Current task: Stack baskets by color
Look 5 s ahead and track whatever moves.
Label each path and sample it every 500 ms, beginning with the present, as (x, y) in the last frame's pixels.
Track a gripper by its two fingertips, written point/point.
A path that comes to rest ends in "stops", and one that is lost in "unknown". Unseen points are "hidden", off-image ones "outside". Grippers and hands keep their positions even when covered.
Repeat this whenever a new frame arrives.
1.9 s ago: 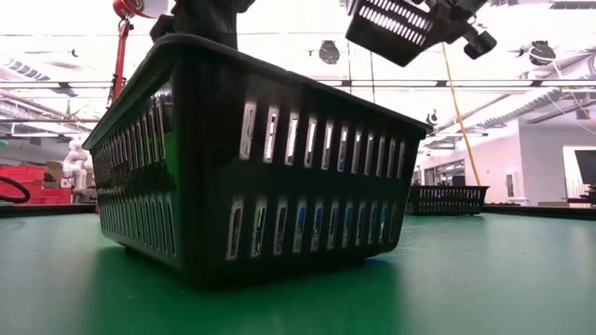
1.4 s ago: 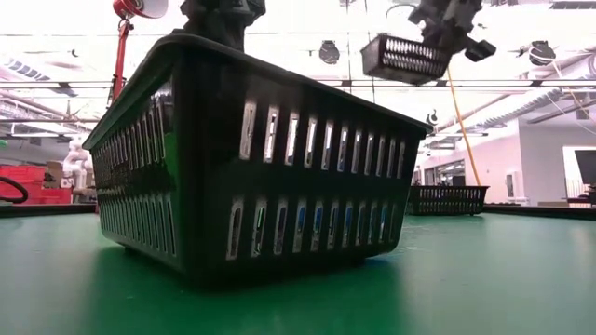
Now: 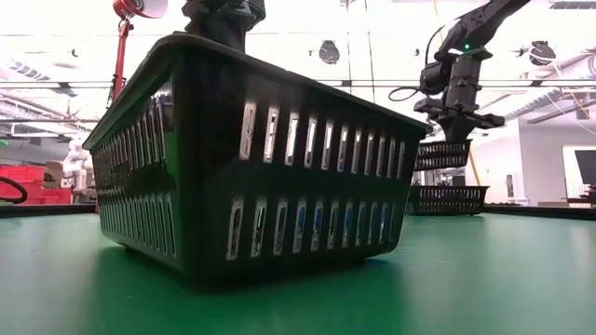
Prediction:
black slotted basket: (434, 155) (438, 160) (441, 166) (445, 175) (445, 182) (445, 189) (445, 192) (445, 194) stops
robot's left gripper: (240, 83)/(243, 81) (240, 83)/(243, 81) (241, 84)/(244, 82) (240, 83)/(243, 81) (239, 82)/(242, 80) (237, 80)/(241, 78) (233, 74)/(236, 71) (224, 54)/(227, 51) (175, 80)/(178, 79) (141, 121)/(156, 120) (123, 155)/(138, 156)
robot's right gripper: (453, 152)/(453, 152) (459, 154)/(459, 154) (460, 154)/(460, 154) (462, 165)/(462, 165) (459, 165)/(466, 165) (458, 142)/(468, 143) (469, 173)/(470, 173) (453, 137)/(453, 137) (439, 53)/(439, 53) (415, 6)/(415, 6) (411, 14)/(411, 14)

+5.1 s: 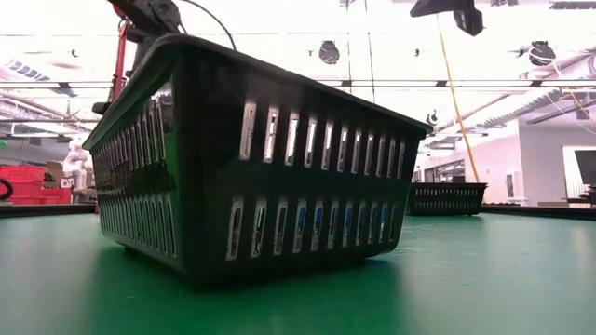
green plastic basket: hidden hidden hidden hidden hidden hidden (133, 3) hidden (32, 17) (41, 15) (46, 18)
robot's left gripper: (127, 160)/(142, 161) (114, 184)/(130, 186) (137, 188)/(138, 188) (131, 162)/(132, 162) (100, 100)/(101, 99) outside outside outside outside outside outside
robot's right gripper: (411, 15)/(411, 15) (410, 24)/(410, 24) (410, 27)/(410, 27) (410, 25)/(410, 25) (410, 25)/(410, 25) (410, 24)/(410, 24) (410, 16)/(410, 16) outside outside outside outside

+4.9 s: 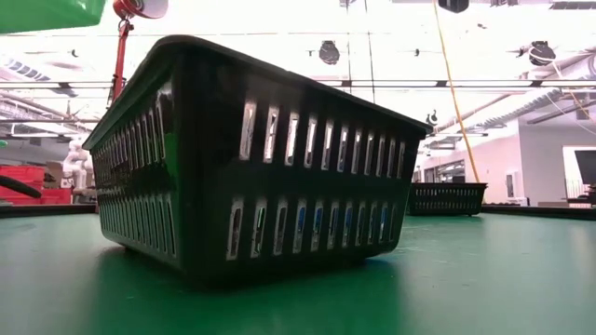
green plastic basket: (48, 13) (36, 36) (23, 59) hidden hidden hidden hidden hidden hidden hidden hidden

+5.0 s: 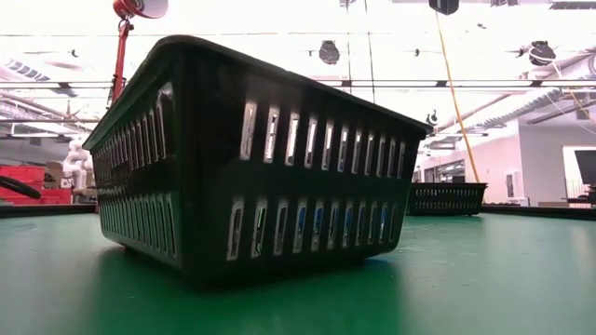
robot's left gripper: outside outside outside outside outside (6, 111)/outside outside outside outside outside outside

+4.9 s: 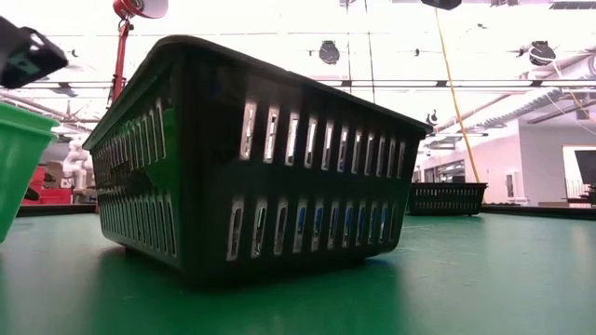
black slotted basket: (253, 163) (253, 163) (253, 163) (253, 163) (253, 163) (263, 165) (318, 147) (387, 33) (413, 43) (424, 86) (436, 119)
robot's left gripper: outside (43, 160)/outside (32, 163)/outside (41, 69)/(13, 26) (77, 62)/(68, 34) (87, 63)/(80, 36) (87, 63)/(80, 37) (97, 69)/(94, 46) (130, 81)/(132, 63) (159, 96)/(165, 82) (156, 96)/(163, 81)
robot's right gripper: outside outside outside outside/(346, 17) (304, 69)/(319, 111) (314, 159)/(325, 176) (342, 164)/(343, 166) (379, 47)/(378, 48) (405, 42)/(405, 42) (414, 76)/(414, 77) (425, 108)/(425, 108)

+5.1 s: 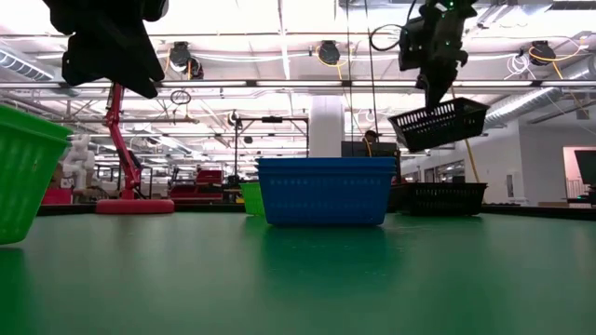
black slotted basket: (439, 125) (448, 139) (445, 154) (445, 162) (443, 163) (442, 179) (443, 189) (444, 195) stops
robot's left gripper: (156, 96)/(163, 81) (157, 96)/(162, 81) (157, 96)/(162, 81) (155, 96)/(160, 81) (151, 97)/(157, 80) (150, 97)/(157, 80) (157, 88)/(164, 69) (169, 79)/(175, 59) (236, 88)/(238, 80) (254, 137)/(246, 137) (257, 188)/(248, 191)
robot's right gripper: (428, 112)/(428, 112) (436, 125)/(435, 125) (435, 140)/(435, 140) (433, 149)/(433, 149) (432, 151)/(432, 151) (431, 148)/(429, 149) (413, 120)/(418, 122) (363, 85)/(366, 88) (372, 49)/(374, 52) (364, 20)/(367, 24) outside/(353, 4)

